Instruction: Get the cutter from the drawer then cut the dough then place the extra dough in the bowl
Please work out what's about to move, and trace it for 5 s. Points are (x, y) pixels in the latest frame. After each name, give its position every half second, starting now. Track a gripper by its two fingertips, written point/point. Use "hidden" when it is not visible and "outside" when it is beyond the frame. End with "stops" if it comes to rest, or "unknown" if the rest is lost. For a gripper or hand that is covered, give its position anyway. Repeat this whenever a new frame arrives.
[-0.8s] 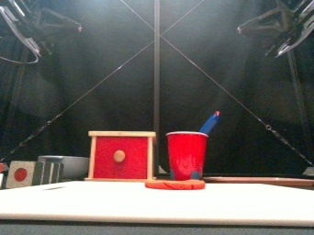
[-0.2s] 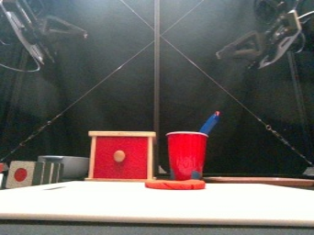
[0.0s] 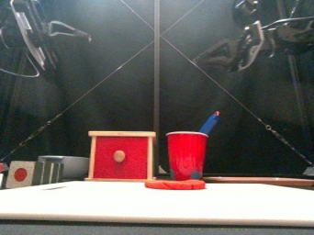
left gripper: (90, 38)/(89, 41) (109, 77)/(107, 80) (121, 106)/(119, 109) (121, 122)/(124, 117) (118, 145)/(128, 129) (115, 157)/(125, 141) (114, 163)/(125, 148) (118, 166)/(129, 152) (119, 165)/(129, 154) (118, 165)/(127, 154) (116, 165)/(125, 154)
right gripper: (193, 61)/(196, 64) (148, 95)/(150, 97) (118, 121)/(120, 123) (113, 131)/(115, 132) stops

